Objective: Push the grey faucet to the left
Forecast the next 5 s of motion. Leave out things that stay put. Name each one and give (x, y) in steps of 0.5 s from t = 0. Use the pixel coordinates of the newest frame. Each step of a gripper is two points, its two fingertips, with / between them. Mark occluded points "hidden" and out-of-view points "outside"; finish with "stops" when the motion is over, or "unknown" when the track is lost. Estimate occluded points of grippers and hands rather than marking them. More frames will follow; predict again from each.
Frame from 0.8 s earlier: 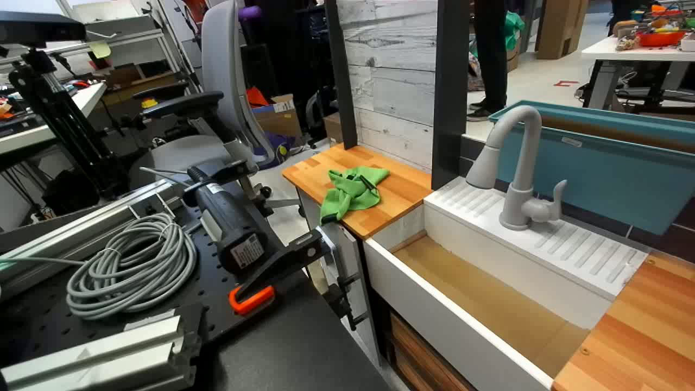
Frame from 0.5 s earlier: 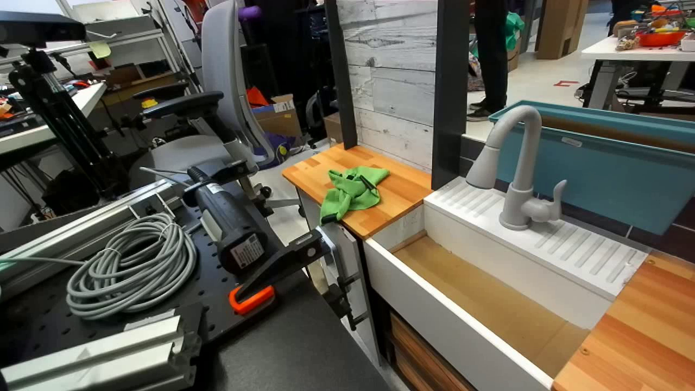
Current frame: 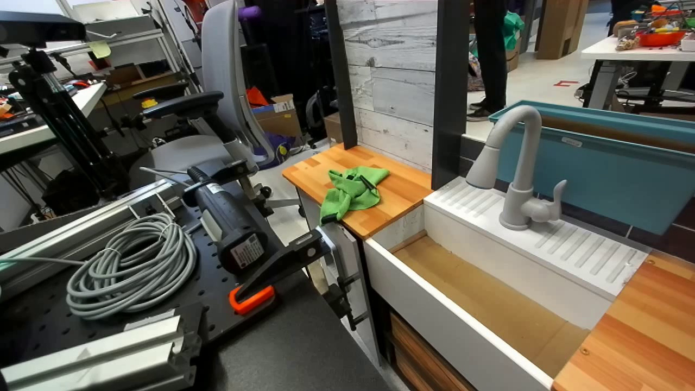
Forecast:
gripper: outside outside outside (270, 29)/(255, 38) (346, 116)/(321, 103) (355, 127)/(328, 112) (355, 127)/(328, 112) (356, 128)/(329, 112) (482, 22)/(423, 32) (537, 53)/(484, 42) (526, 132)/(482, 111)

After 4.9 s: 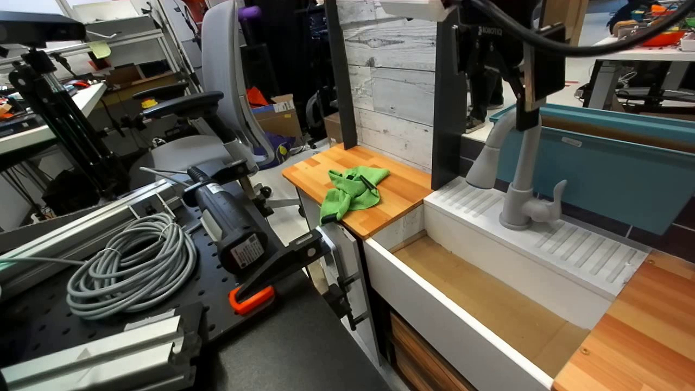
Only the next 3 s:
gripper: (525, 127)/(481, 106) (509, 150)/(479, 133) (495, 151)/(486, 146) (479, 145)/(473, 140) (473, 133)/(469, 127) (477, 124)/(475, 117) (479, 121)/(472, 101)

